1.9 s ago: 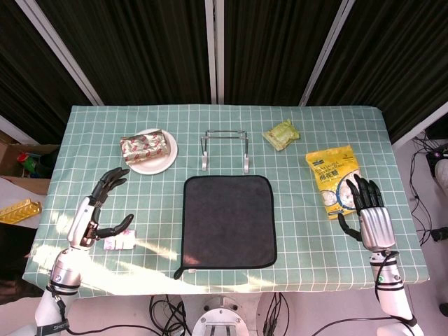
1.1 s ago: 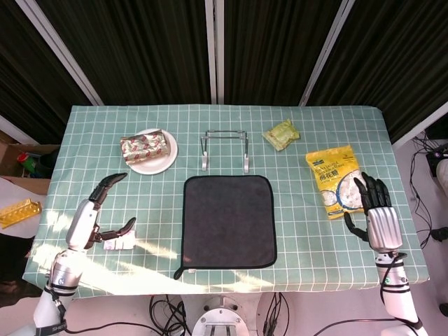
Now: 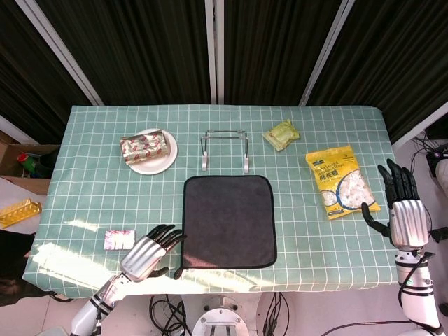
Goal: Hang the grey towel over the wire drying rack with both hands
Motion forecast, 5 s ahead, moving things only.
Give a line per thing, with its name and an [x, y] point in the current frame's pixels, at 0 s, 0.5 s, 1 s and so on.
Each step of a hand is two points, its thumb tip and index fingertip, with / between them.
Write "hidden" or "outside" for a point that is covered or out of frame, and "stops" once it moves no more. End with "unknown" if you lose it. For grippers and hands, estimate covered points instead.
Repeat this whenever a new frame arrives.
left robot hand: [168, 269]/[186, 237] [179, 274]/[199, 241] [186, 275]/[206, 244] [187, 269]/[201, 245] [189, 260]/[198, 246] [192, 257]/[200, 247] [192, 255]/[196, 251] [196, 251]/[202, 245] [201, 243]/[206, 235] [206, 233]/[209, 224] [211, 222]/[213, 213]
right robot hand: [364, 204]/[379, 166] [364, 206]/[379, 168] [364, 208]/[378, 170] [363, 209]/[377, 172] [363, 210]/[375, 174] [363, 211]/[376, 174] [363, 211]/[376, 174] [345, 226]/[351, 190] [319, 253]/[316, 214] [290, 269]/[282, 230] [269, 268]/[264, 229]

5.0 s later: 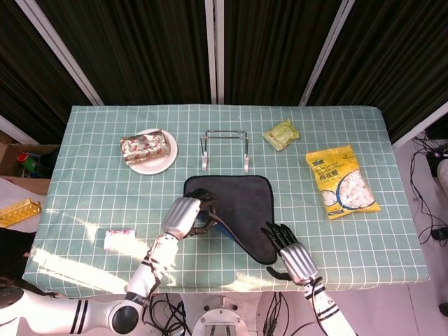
grey and blue towel: [233, 214] [234, 211] [234, 209] [235, 206] [238, 200] [237, 193] [234, 187] [233, 175] [232, 163] [229, 149] [223, 140]
left robot hand: [211, 221]/[213, 212] [211, 213]/[211, 204] [209, 213]/[209, 204] [205, 210]/[205, 202] [199, 203]/[200, 194] [192, 194]/[193, 183] [192, 183]/[193, 172] [188, 163]/[189, 152] [186, 147]/[188, 137] [184, 130]/[185, 121] [178, 114]/[180, 105]
right robot hand: [268, 268]/[262, 229] [265, 259]/[262, 227] [270, 253]/[269, 235] [276, 242]/[276, 232] [286, 224]/[286, 213] [291, 198]/[291, 189] [285, 183]/[283, 174] [282, 166]/[280, 158] [281, 150]/[278, 140] [278, 133]/[275, 122] [271, 123]/[269, 111]

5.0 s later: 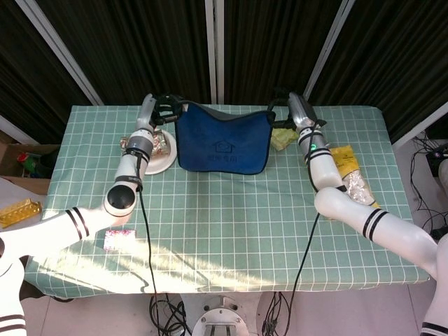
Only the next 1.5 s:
grey and blue towel: [223, 140] [220, 136] [222, 148] [223, 153]
left robot hand: [178, 114]/[180, 106] [176, 109]/[176, 101] [171, 99]/[149, 79] [166, 123]/[140, 88]
right robot hand: [272, 123]/[269, 111] [267, 113]/[267, 102] [256, 110]/[270, 78] [283, 143]/[297, 98]

